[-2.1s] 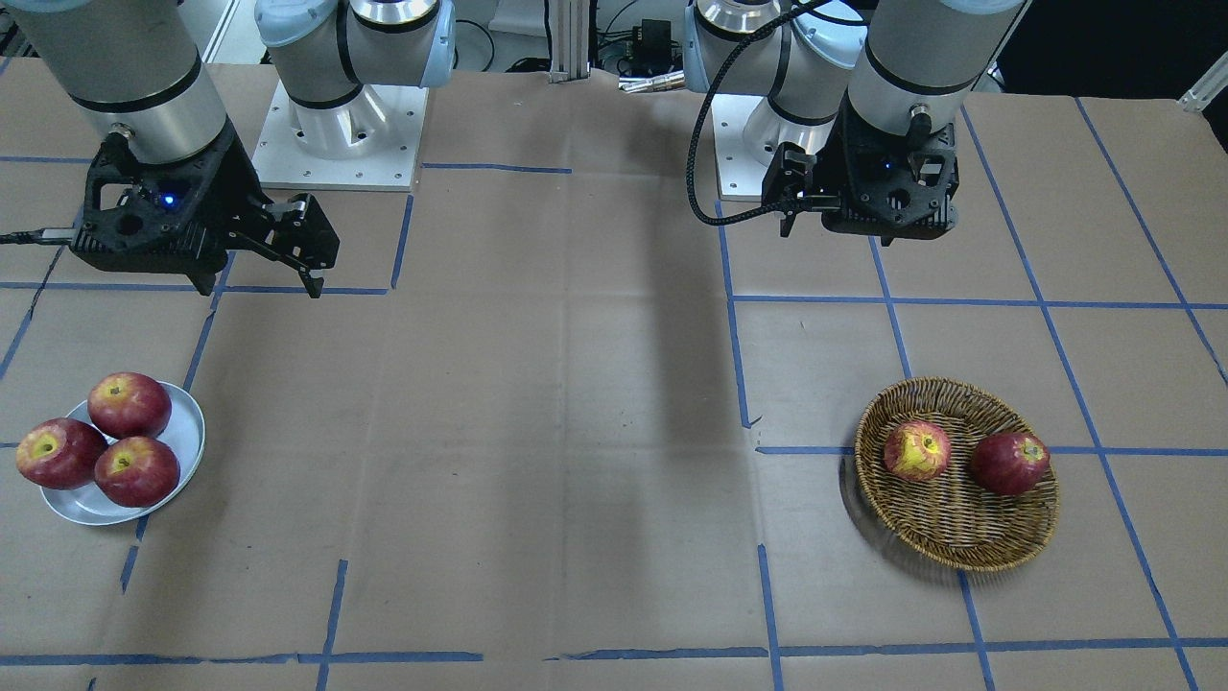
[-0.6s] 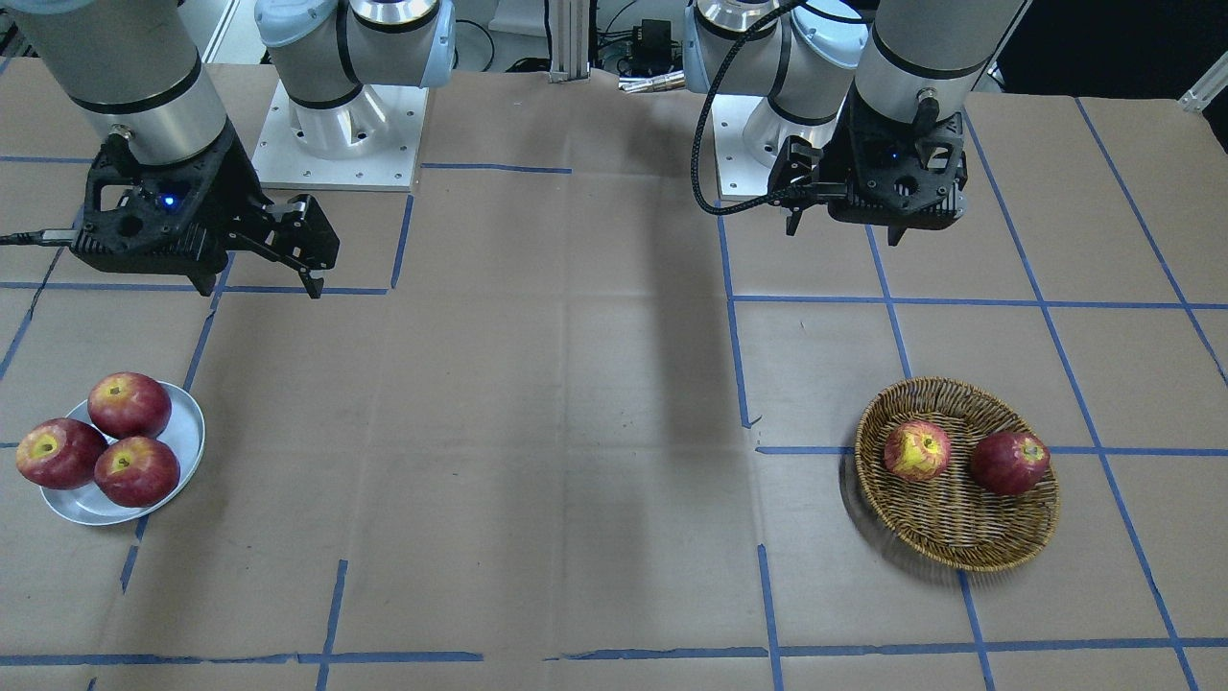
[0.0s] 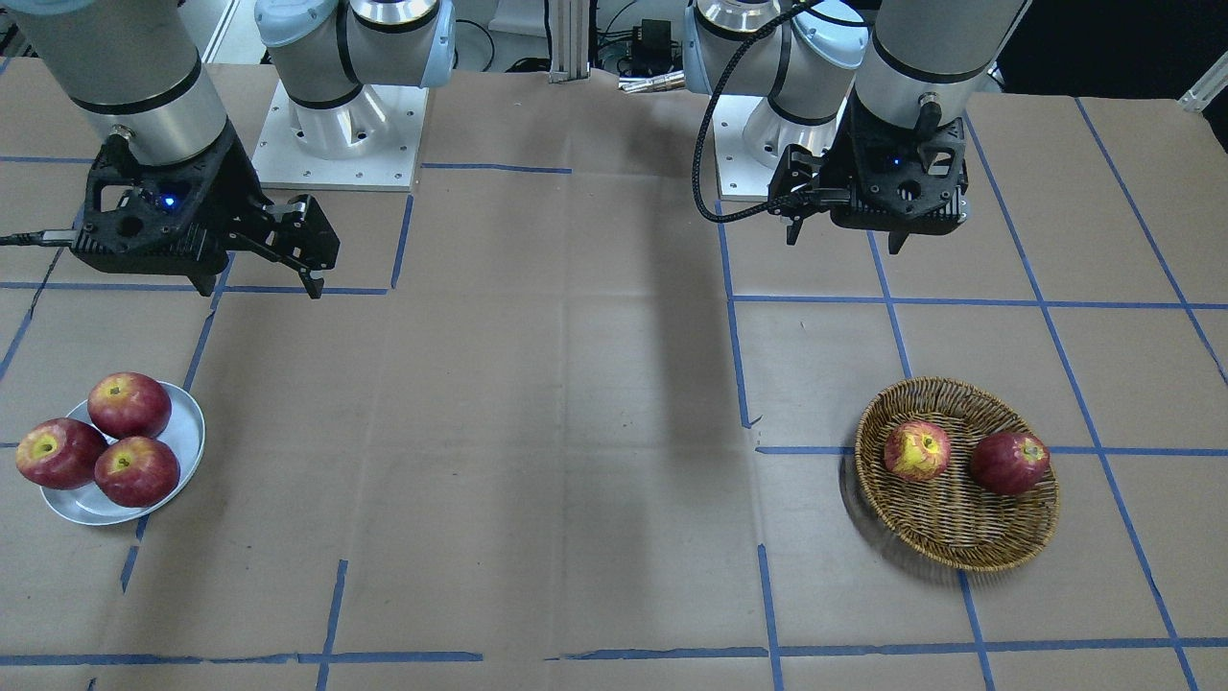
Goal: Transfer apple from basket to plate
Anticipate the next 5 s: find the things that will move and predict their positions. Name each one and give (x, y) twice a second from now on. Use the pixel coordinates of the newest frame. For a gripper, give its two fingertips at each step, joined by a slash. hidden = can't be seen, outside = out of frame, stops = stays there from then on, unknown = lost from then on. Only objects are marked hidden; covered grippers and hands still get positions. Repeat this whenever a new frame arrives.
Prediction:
red-yellow apple: (917, 451) (917, 451) (917, 451) (917, 451) (917, 451) (909, 452) (898, 454) (850, 455) (738, 454) (626, 453) (577, 449)
robot's left gripper: (887, 252)/(795, 244) (920, 307)/(831, 298) (950, 404)/(869, 382) (968, 463)/(896, 446) (946, 481)/(879, 466) (926, 472)/(879, 461) (936, 461)/(900, 452) (839, 461)/(801, 453) (669, 461)/(632, 454) (607, 462)/(572, 455) (583, 453)/(548, 445)

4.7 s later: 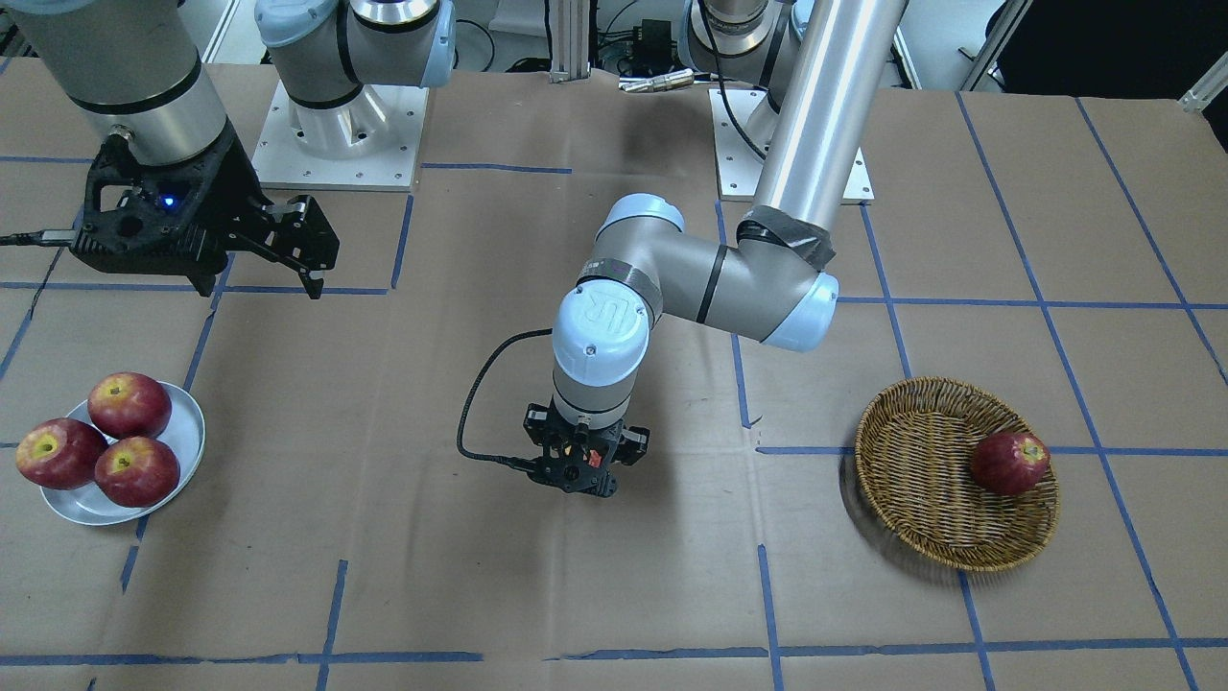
red-yellow apple: (583, 453) (573, 446) (563, 439) (558, 436) (558, 436) (558, 436) (558, 436) (558, 436) (558, 436) (530, 432) (466, 424)
robot's left gripper: (599, 460)/(564, 452) (578, 450)/(544, 441) (594, 448)/(526, 430) (705, 410)/(621, 396) (861, 343)/(769, 332) (900, 313)/(805, 304) (913, 310)/(819, 302) (911, 312)/(818, 304) (911, 318)/(817, 309) (909, 319)/(817, 311) (929, 315)/(834, 309)
robot's right gripper: (314, 296)/(216, 294) (314, 296)/(216, 294) (314, 296)/(216, 294) (314, 296)/(216, 294) (336, 313)/(238, 310) (460, 356)/(371, 350) (553, 400)/(473, 389) (591, 431)/(520, 418) (595, 439)/(528, 425) (588, 445)/(536, 436) (561, 444)/(518, 435)

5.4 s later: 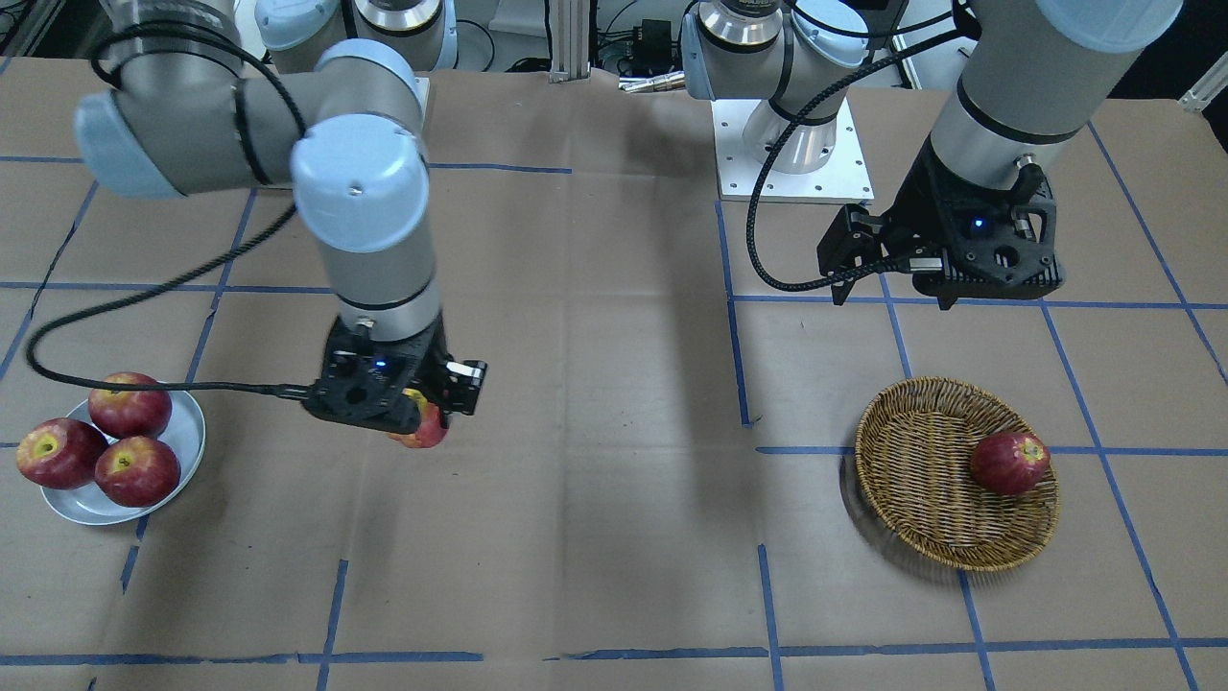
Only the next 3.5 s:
red-yellow apple: (418, 418) (238, 410) (71, 402) (69, 409) (67, 417) (67, 422) (74, 422) (81, 422)
robot's left gripper: (935, 303)/(839, 299) (926, 290)/(830, 285) (895, 254)/(804, 249) (888, 240)/(799, 234) stops
robot's right gripper: (446, 423)/(397, 415) (227, 407)/(170, 405) (94, 408)/(35, 414) (102, 432)/(48, 439) (109, 430)/(59, 437) (111, 426)/(54, 434) (94, 417)/outside (151, 365)/(48, 370)

